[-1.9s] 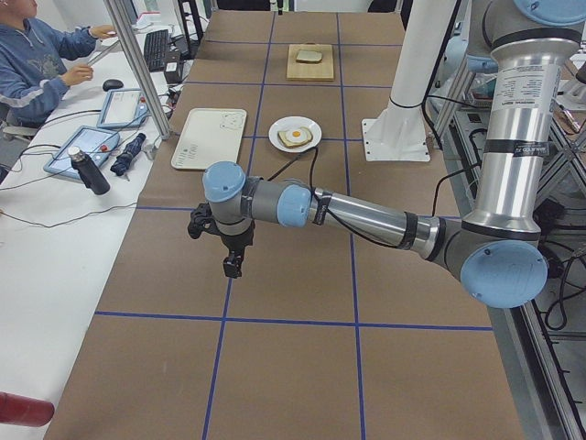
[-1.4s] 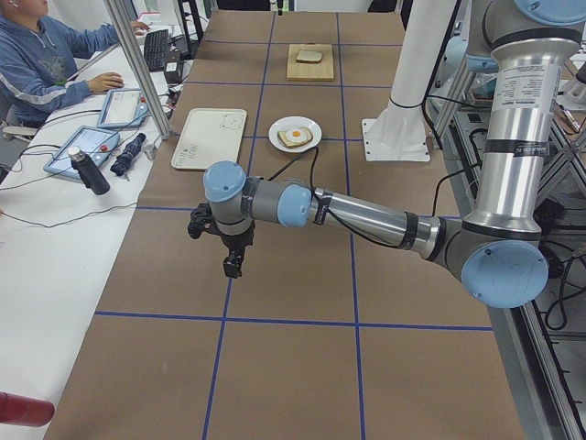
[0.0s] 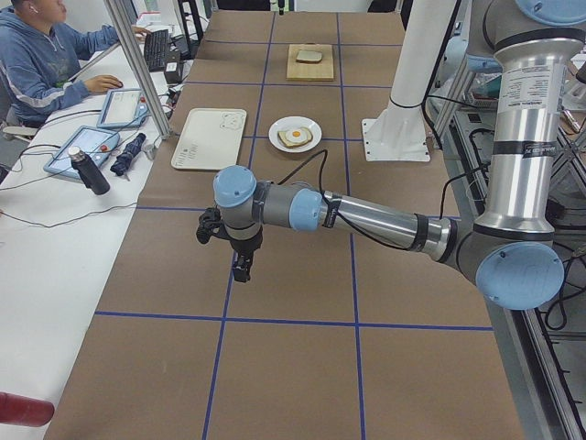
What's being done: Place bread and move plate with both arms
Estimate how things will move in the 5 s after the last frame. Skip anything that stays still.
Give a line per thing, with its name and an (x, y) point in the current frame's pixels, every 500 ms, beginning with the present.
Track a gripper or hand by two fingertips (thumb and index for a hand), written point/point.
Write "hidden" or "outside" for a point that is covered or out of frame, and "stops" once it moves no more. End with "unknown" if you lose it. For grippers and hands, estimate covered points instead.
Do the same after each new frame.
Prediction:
robot's right gripper: (283, 18)/(282, 10) (284, 21)/(283, 13) (289, 22)/(286, 15) (295, 29)/(293, 22) (297, 47)/(299, 40) (302, 53)/(304, 48) (306, 55)/(308, 50) (307, 55)/(307, 53) (307, 54)/(307, 54) (305, 51)/(305, 51) (300, 45)/(300, 45)

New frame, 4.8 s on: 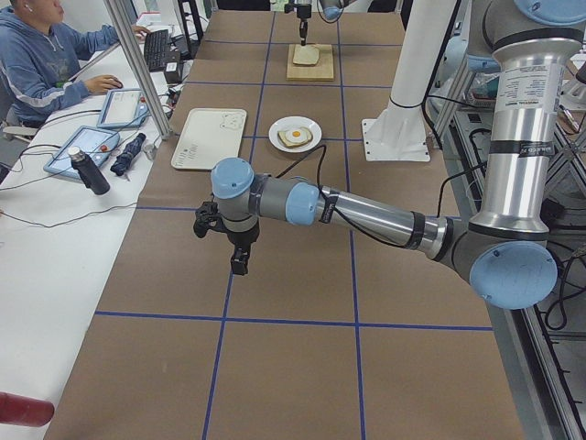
plain bread slice: (306, 55) (292, 55) (284, 63) (287, 85) (291, 108) (294, 118) (296, 121) (299, 124) stops
hand on the left: (114, 78)/(123, 83) (122, 64)/(130, 68) (128, 55)/(136, 58) (128, 56)/(136, 59) (129, 57)/(137, 60) (126, 62)/(134, 66) (120, 70)/(129, 74) (114, 78)/(123, 83) stops
robot's right gripper: (303, 47)/(303, 47) (290, 45)/(290, 45) (275, 54)/(275, 54) (274, 77)/(274, 77) (287, 104)/(287, 104) (293, 110)/(293, 110) (294, 114)/(294, 114) (293, 116)/(293, 116) stops

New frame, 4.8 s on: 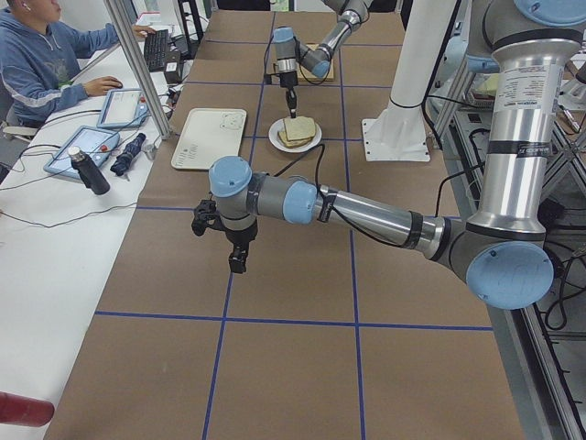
robot's left gripper: (242, 269)/(251, 241) (242, 269)/(251, 240) (242, 268)/(250, 239) (240, 248)/(244, 219) (247, 215)/(247, 189) (260, 193)/(259, 169) (281, 172)/(279, 150) (289, 154)/(285, 133) (288, 152)/(283, 131) (296, 158)/(292, 138) (303, 157)/(299, 140)
robot's right gripper: (293, 119)/(292, 119) (293, 120)/(292, 120) (293, 119)/(291, 118) (281, 102)/(280, 101) (265, 76)/(267, 74) (262, 55)/(262, 50) (271, 36)/(270, 30) (275, 33)/(274, 27) stops

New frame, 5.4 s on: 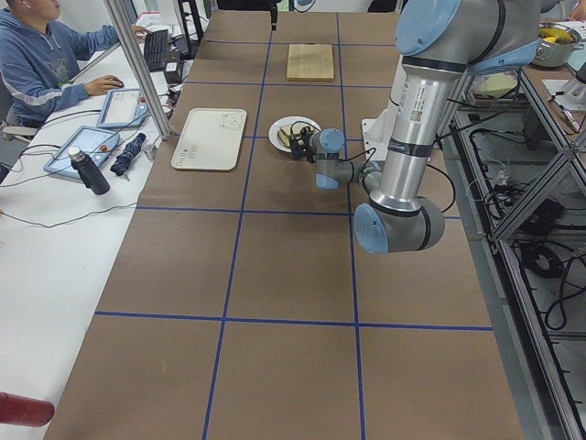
plain bread slice: (297, 129) (297, 129) (297, 129) (296, 128) (296, 127) (297, 125) (280, 121) (258, 116) (236, 118) (215, 124) (208, 127)
white round plate: (295, 134) (295, 134) (295, 134) (294, 132) (295, 130) (296, 128) (280, 124) (259, 120) (239, 122) (218, 130) (211, 133)
bread slice with fried egg: (295, 137) (295, 137) (295, 136) (294, 135) (295, 132) (296, 130) (279, 126) (259, 122) (238, 124) (218, 131) (211, 134)
robot's left gripper: (304, 153)/(301, 140) (304, 153)/(302, 141) (304, 152)/(301, 140) (305, 150)/(303, 143) (306, 146)/(306, 145) (306, 139)/(306, 138) (293, 134)/(292, 133) (276, 128)/(276, 127) (251, 130)/(250, 129) (235, 135)/(234, 134) (230, 139)/(229, 138)

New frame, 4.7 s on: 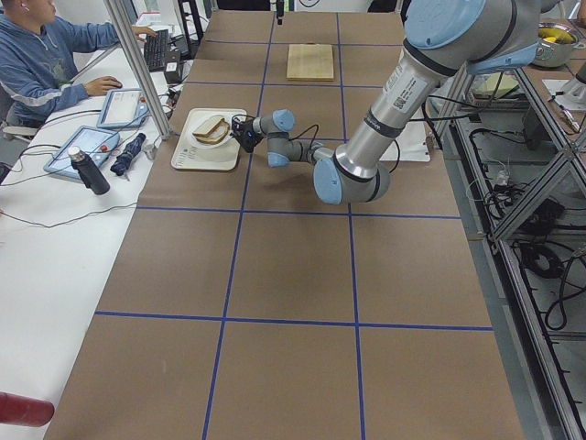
hand on the right: (144, 38)/(156, 34) (136, 36)/(146, 32) (127, 35)/(136, 30) (119, 33)/(126, 28) (98, 51)/(104, 48) (76, 69)/(83, 68) (65, 78)/(72, 78) (64, 77)/(72, 78) (58, 75)/(65, 77) (51, 74)/(57, 76) (43, 72)/(50, 74)
robot's left gripper: (232, 136)/(231, 135) (230, 140)/(229, 139) (233, 140)/(228, 133) (247, 139)/(235, 123) (258, 154)/(248, 135) (243, 192)/(242, 169) (209, 235)/(217, 214) (200, 267)/(213, 244) (228, 265)/(240, 239) (240, 268)/(252, 242) (232, 267)/(246, 241)

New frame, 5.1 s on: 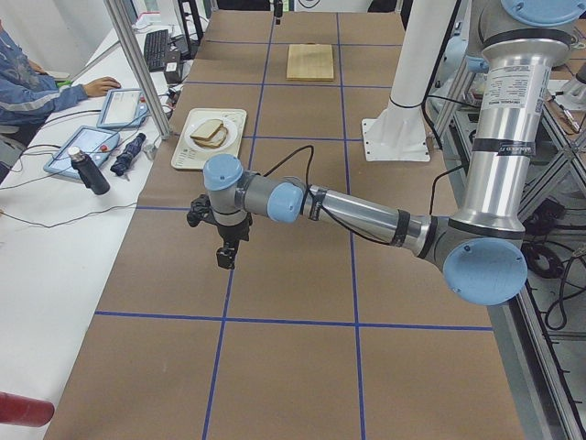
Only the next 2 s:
hand on the right: (42, 71)/(49, 74) (44, 56)/(50, 60) (46, 43)/(52, 49) (55, 71)/(65, 75) (56, 71)/(67, 76)

